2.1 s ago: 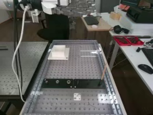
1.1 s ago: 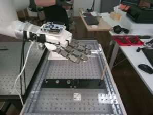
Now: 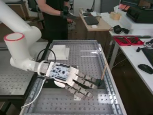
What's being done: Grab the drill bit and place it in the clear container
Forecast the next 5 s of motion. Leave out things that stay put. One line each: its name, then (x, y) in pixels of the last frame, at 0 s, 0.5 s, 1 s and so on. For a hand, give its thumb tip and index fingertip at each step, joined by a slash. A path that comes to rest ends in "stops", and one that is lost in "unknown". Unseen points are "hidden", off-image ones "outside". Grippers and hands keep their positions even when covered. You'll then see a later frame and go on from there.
white and grey robot hand: (79, 75)/(95, 81) (83, 78)/(95, 81) (86, 80)/(95, 80) (87, 81)/(95, 81) (88, 82)/(95, 81) (88, 82)/(95, 80) (88, 82)/(94, 81) stops
human hand, gloved on the left: (73, 16)/(77, 18) (73, 17)/(76, 19) (74, 19)/(77, 20) (74, 19)/(76, 20) (74, 19)/(76, 21) (74, 19)/(77, 21) (74, 20)/(77, 21) stops

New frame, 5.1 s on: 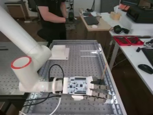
white and grey robot hand: (88, 83)/(93, 82) (88, 83)/(93, 82) (88, 83)/(93, 82) (88, 83)/(93, 82) (88, 83)/(92, 82) (88, 83)/(91, 82) (89, 79)/(92, 79) (91, 72)/(94, 71) (93, 45)/(97, 44) (92, 34)/(96, 33) (91, 39)/(94, 38)
human hand, gloved on the left: (74, 21)/(77, 22) (74, 21)/(77, 22) (75, 21)/(77, 22) (75, 21)/(77, 22) (75, 21)/(77, 22) (75, 20)/(77, 21) (75, 17)/(78, 17) (76, 10)/(79, 10) (76, 4)/(79, 3) (77, 5)/(79, 4) (77, 9)/(80, 9)
human hand, bare on the right: outside outside outside outside outside outside (70, 21)/(68, 23) (71, 19)/(70, 22) (72, 16)/(70, 19) (73, 14)/(71, 17) (74, 15)/(72, 17)

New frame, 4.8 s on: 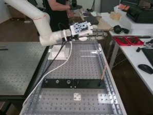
white and grey robot hand: (91, 35)/(95, 34) (91, 44)/(94, 43) (90, 48)/(95, 47) (89, 46)/(98, 43) (90, 43)/(100, 38) (86, 35)/(96, 32) (82, 33)/(93, 32) (82, 26)/(96, 24) (79, 26)/(94, 24) (74, 24)/(94, 20) (70, 21)/(95, 16)
human hand, gloved on the left: (77, 8)/(80, 8) (77, 11)/(80, 10) (77, 12)/(80, 11) (77, 10)/(80, 9) (76, 6)/(80, 5) (72, 3)/(76, 3) (72, 1)/(76, 0) outside outside outside outside
human hand, bare on the right: (74, 15)/(72, 17) (74, 15)/(72, 17) (74, 15)/(72, 18) (77, 17)/(77, 18) (85, 20)/(89, 17) (87, 22)/(92, 20) (87, 22)/(92, 19) (86, 20)/(92, 19) (86, 21)/(92, 19) outside outside

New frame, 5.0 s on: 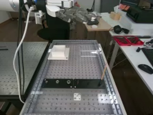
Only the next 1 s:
white and grey robot hand: (70, 21)/(95, 16) (68, 19)/(92, 14) (66, 23)/(92, 19)

